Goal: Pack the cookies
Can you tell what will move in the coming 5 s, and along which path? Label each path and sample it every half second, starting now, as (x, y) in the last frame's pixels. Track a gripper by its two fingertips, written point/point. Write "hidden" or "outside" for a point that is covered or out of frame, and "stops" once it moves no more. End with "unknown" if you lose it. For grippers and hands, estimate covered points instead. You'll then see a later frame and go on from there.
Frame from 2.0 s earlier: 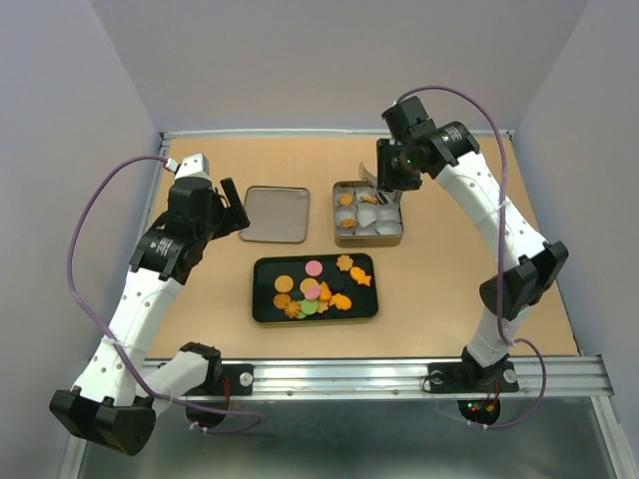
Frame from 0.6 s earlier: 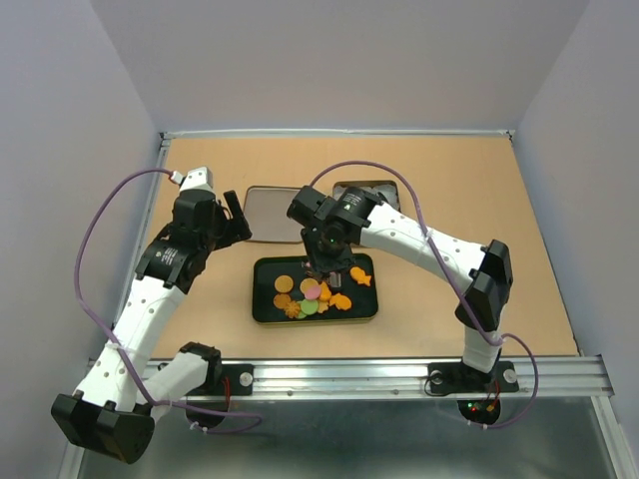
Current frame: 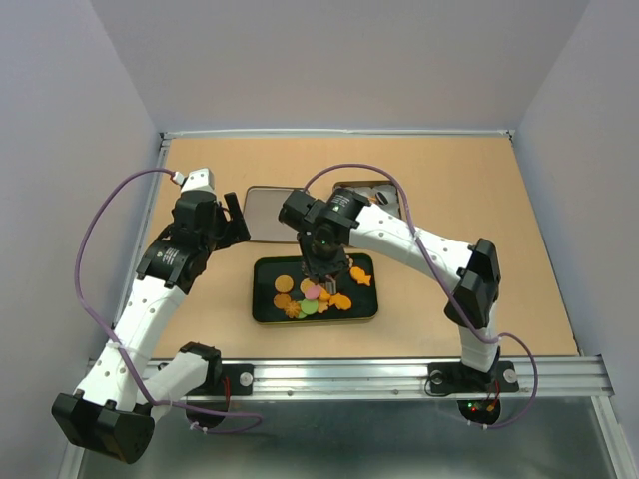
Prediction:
metal tongs: (321, 276) (315, 257) (337, 234) (379, 210) (378, 212) (375, 212) (365, 215) (349, 229) (334, 276) (326, 298) (325, 303)
pink round cookie: (313, 267) (304, 248) (326, 225) (369, 203) (367, 208) (365, 216) hidden hidden hidden (365, 216) (365, 216)
robot's left gripper: (212, 232)/(244, 225) (211, 232)/(244, 224) (212, 223)/(245, 215) (214, 221)/(246, 212) (214, 224)/(246, 214) (213, 224)/(245, 214) (215, 216)/(247, 206) (219, 213)/(250, 203) (219, 219)/(250, 209) (216, 226)/(247, 217) (213, 233)/(244, 223)
robot's right gripper: (317, 280)/(331, 277) (305, 263)/(318, 260) (350, 209)/(363, 208) (381, 214)/(393, 213) (376, 213)/(388, 213) (373, 213)/(390, 212) (370, 204)/(390, 203) (351, 233)/(371, 229) (332, 276)/(350, 272) (324, 304)/(342, 299) (330, 304)/(349, 299)

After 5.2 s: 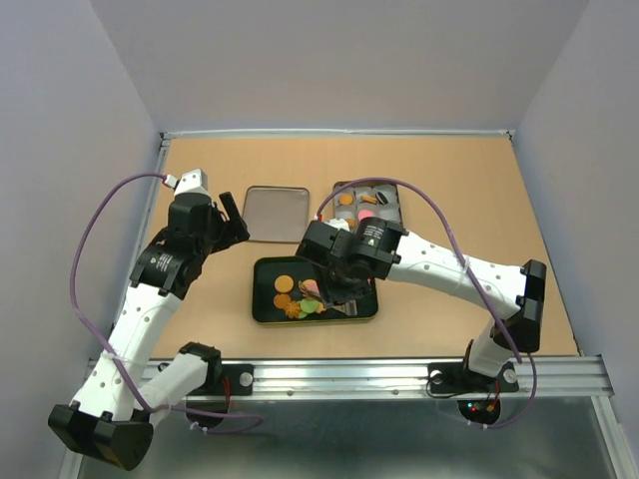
metal tongs: (327, 300) (321, 302) (319, 304) (321, 303) (319, 269) (356, 239) (394, 214) (396, 208) (387, 194) (377, 194) (336, 263)
pink round cookie: (313, 288) (307, 289) (305, 290) (304, 289) (305, 256) hidden hidden hidden (388, 207) (388, 207) hidden
robot's right gripper: (328, 303)/(347, 297) (320, 305)/(338, 299) (318, 309)/(335, 302) (321, 308)/(333, 303) (321, 272)/(333, 268) (378, 213)/(390, 212) (399, 220)/(411, 219) (393, 213)/(407, 212) (382, 200)/(401, 199) (378, 197)/(394, 197) (335, 271)/(349, 266)

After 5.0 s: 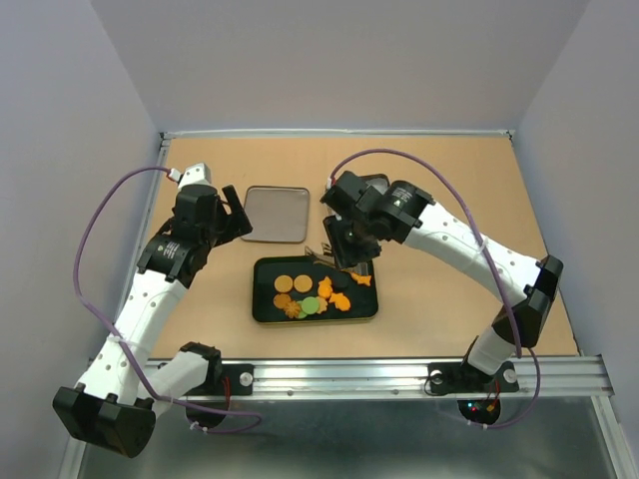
metal tongs: (337, 261) (313, 290) (316, 292) (316, 296) (313, 282) (324, 247) (361, 217) (361, 225) (357, 226) (357, 216) (308, 265)
round golden biscuit: (303, 283) (303, 283) (303, 283) (301, 283) (298, 268) (294, 244) hidden hidden (349, 228) (349, 228) hidden
robot's left gripper: (216, 229)/(246, 218) (212, 234)/(243, 223) (210, 244)/(241, 233) (211, 243)/(242, 232) (211, 242)/(242, 233) (213, 241)/(245, 232) (218, 232)/(249, 222) stops
robot's right gripper: (339, 264)/(352, 260) (315, 294)/(330, 288) (320, 296)/(335, 289) (315, 301)/(330, 294) (317, 296)/(329, 290) (336, 230)/(348, 228) (361, 222)/(374, 220) (359, 235)/(372, 233) (355, 234)/(374, 231) (351, 221)/(369, 219) (312, 267)/(330, 260)

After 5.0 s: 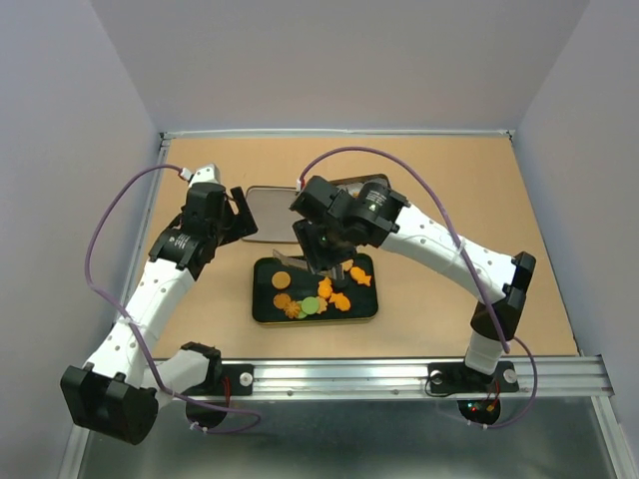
metal tongs: (308, 265) (302, 284) (297, 290) (300, 293) (315, 250) (375, 212) (378, 223) (374, 217) (368, 223) (357, 262) (353, 286)
round golden biscuit: (281, 279) (281, 279) (281, 279) (281, 280) (300, 244) (362, 204) hidden hidden (366, 225) hidden hidden
robot's left gripper: (222, 230)/(252, 221) (218, 231)/(248, 221) (216, 240)/(246, 230) (216, 242)/(246, 231) (216, 242)/(246, 231) (217, 234)/(247, 223) stops
robot's right gripper: (312, 267)/(330, 260) (302, 287)/(321, 278) (297, 295)/(315, 286) (301, 297)/(312, 291) (316, 254)/(327, 250) (378, 211)/(390, 210) (377, 231)/(390, 229) (373, 230)/(392, 227) (359, 219)/(378, 216) (340, 280)/(359, 273) (356, 291)/(375, 286)

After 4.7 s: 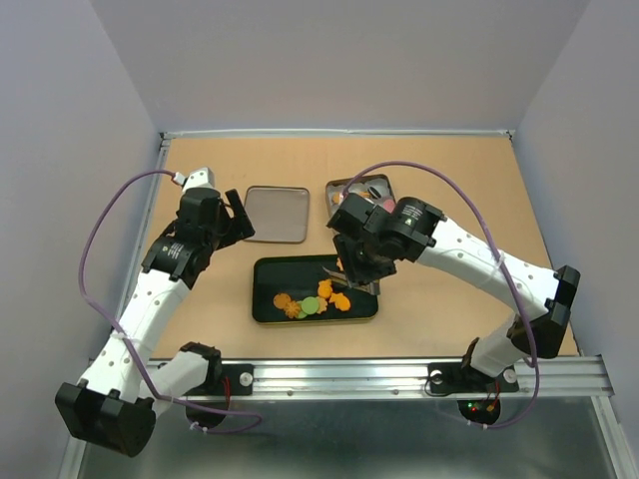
metal tongs: (351, 280) (353, 290) (351, 292) (349, 295) (349, 297) (339, 280) (337, 253) (360, 240) (383, 227) (407, 211) (440, 196)
black sandwich cookie: (340, 281) (340, 281) (340, 281) (339, 281) (337, 281) (325, 265) (323, 242) (349, 234) (374, 225) (385, 223) (385, 224)
robot's left gripper: (219, 233)/(249, 222) (218, 232)/(249, 222) (217, 233)/(248, 224) (217, 234)/(248, 226) (216, 234)/(248, 227) (217, 234)/(248, 226) (217, 234)/(248, 226) (218, 231)/(249, 223) (219, 228)/(250, 220) (220, 227)/(251, 219) (222, 216)/(253, 207)
robot's right gripper: (351, 283)/(370, 277) (353, 294)/(372, 290) (351, 297)/(370, 293) (348, 299)/(367, 295) (348, 299)/(361, 296) (346, 293)/(358, 291) (347, 241)/(359, 240) (387, 220)/(398, 220) (392, 230)/(405, 230) (390, 223)/(407, 222) (443, 196)/(461, 200)

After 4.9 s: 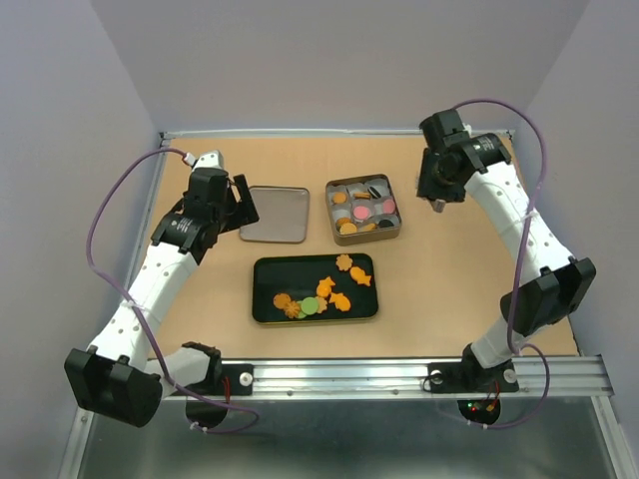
metal tongs: (432, 193) (469, 212) (456, 242) stops
square metal lid: (275, 214) (275, 214) (275, 214) (275, 214) (275, 214) (275, 214) (277, 213) (274, 211) (270, 186) (254, 139) (240, 132)
robot's left gripper: (222, 219)/(253, 210) (220, 215)/(251, 207) (218, 217)/(249, 208) (218, 214)/(250, 205) (191, 207)/(220, 195) (211, 217)/(234, 208) (223, 216)/(244, 210) (232, 216)/(246, 212) (241, 212)/(241, 212) (216, 141)/(216, 141) (195, 151)/(195, 151)
robot's right gripper: (427, 196)/(446, 199) (459, 220)/(475, 225) (443, 258)/(460, 265) (437, 255)/(467, 266) (433, 212)/(462, 228) (424, 211)/(451, 229) (427, 214)/(455, 233) (428, 220)/(456, 239) (423, 218)/(451, 237) (343, 141)/(357, 171) (311, 120)/(308, 162)

